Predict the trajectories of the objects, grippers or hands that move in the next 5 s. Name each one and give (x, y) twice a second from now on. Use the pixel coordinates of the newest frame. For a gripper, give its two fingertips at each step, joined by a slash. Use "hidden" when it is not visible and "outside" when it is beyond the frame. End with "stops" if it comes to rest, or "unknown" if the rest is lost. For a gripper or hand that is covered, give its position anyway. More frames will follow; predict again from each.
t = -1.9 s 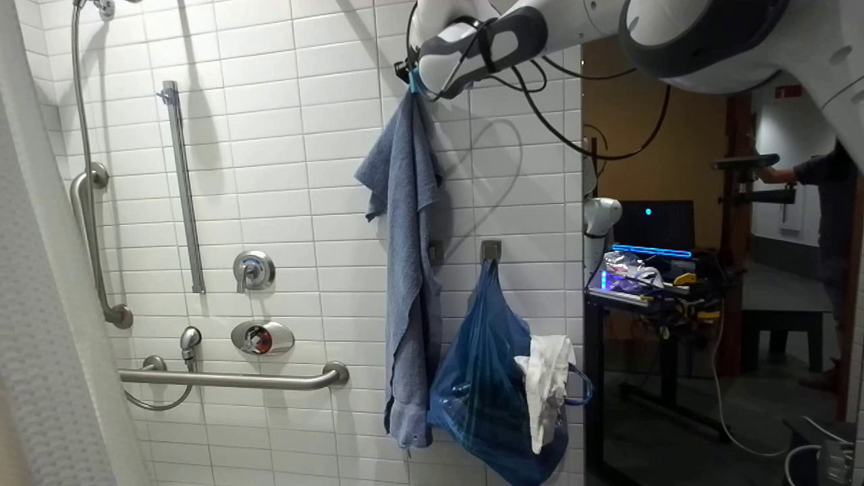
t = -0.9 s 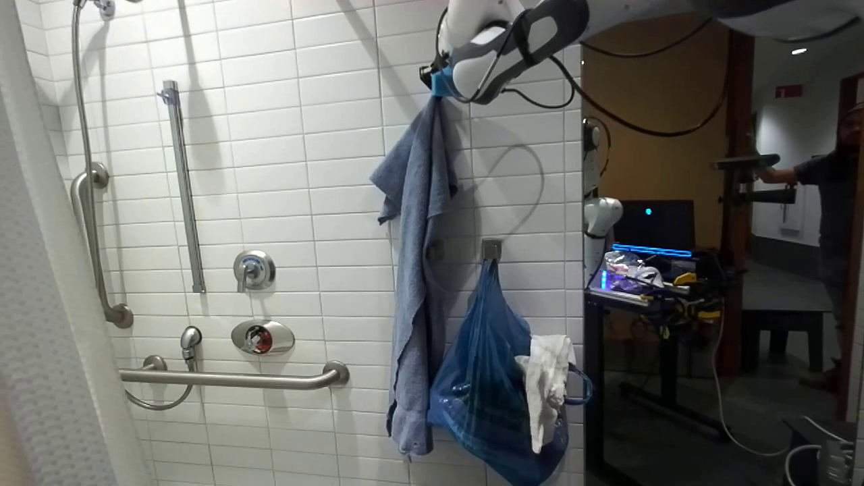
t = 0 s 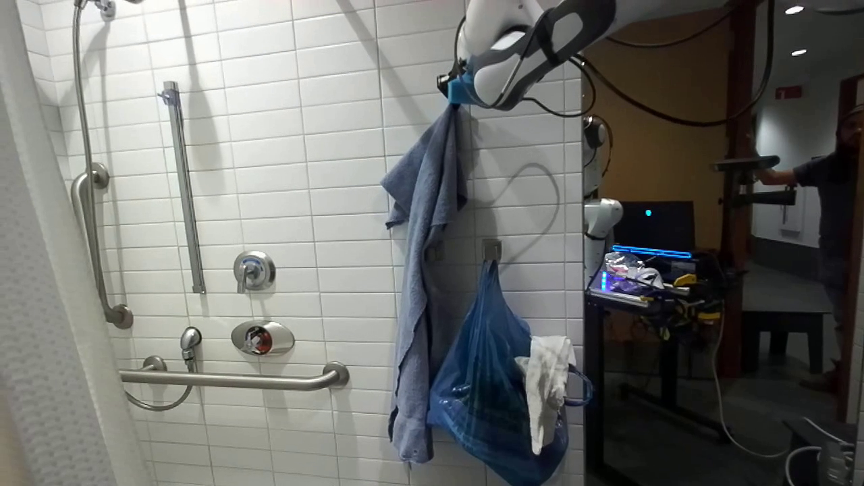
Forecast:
gripper: (456, 106)/(455, 106) (467, 114)/(466, 114) (475, 118)/(474, 118) (475, 119)/(474, 118) (462, 118)/(451, 117) (464, 120)/(445, 118) (488, 124)/(455, 121) (497, 124)/(463, 120) (488, 113)/(454, 113) (480, 101)/(445, 104) (477, 99)/(443, 105)

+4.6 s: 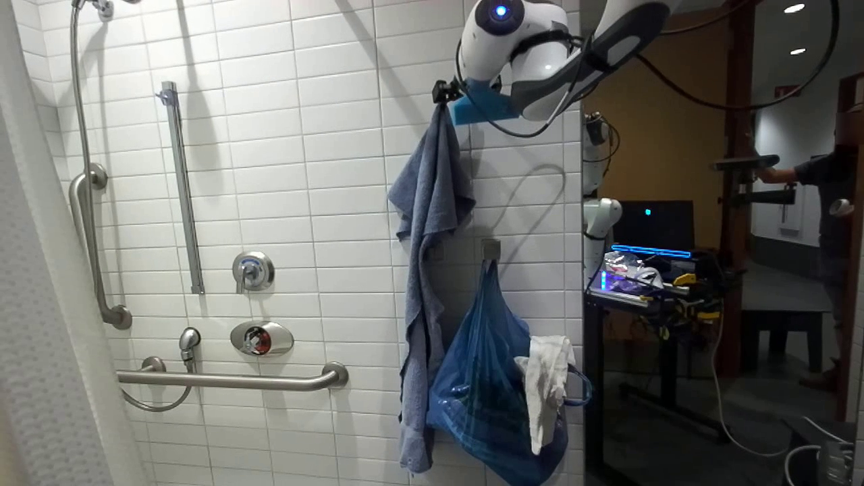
blue towel: (425, 267) (425, 270) (425, 273) (425, 275) (425, 277) (425, 280) (425, 283) (425, 286) (425, 289) (424, 290) (420, 302)
gripper: (479, 99)/(444, 103) (477, 100)/(443, 106) (477, 105)/(443, 111) (477, 105)/(443, 111) (476, 112)/(442, 118) (476, 114)/(442, 120) (476, 114)/(442, 120) (470, 124)/(445, 128) (458, 127)/(453, 128) (461, 127)/(451, 129) (468, 126)/(440, 130)

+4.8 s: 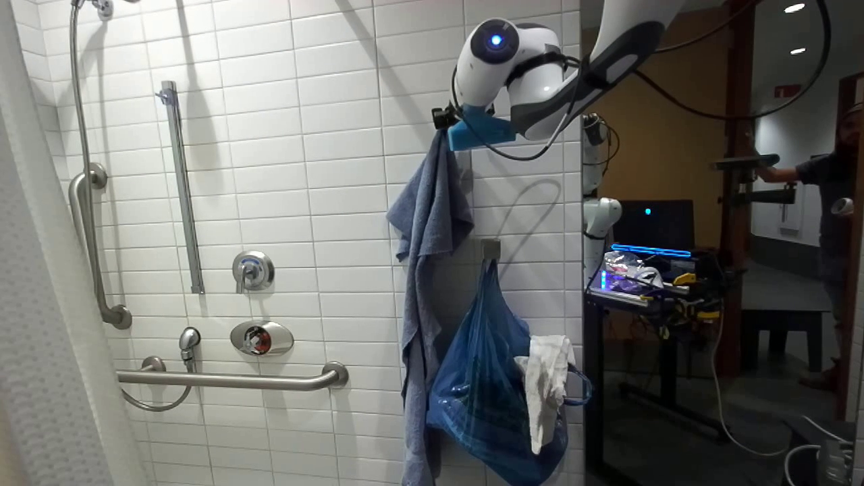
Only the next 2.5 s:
blue towel: (424, 290) (414, 321) (406, 351) (410, 376) (421, 381) (421, 381)
gripper: (467, 126)/(445, 129) (457, 139)/(424, 141) (444, 165)/(412, 166) (456, 137)/(424, 138) (461, 126)/(429, 127) (462, 124)/(429, 126)

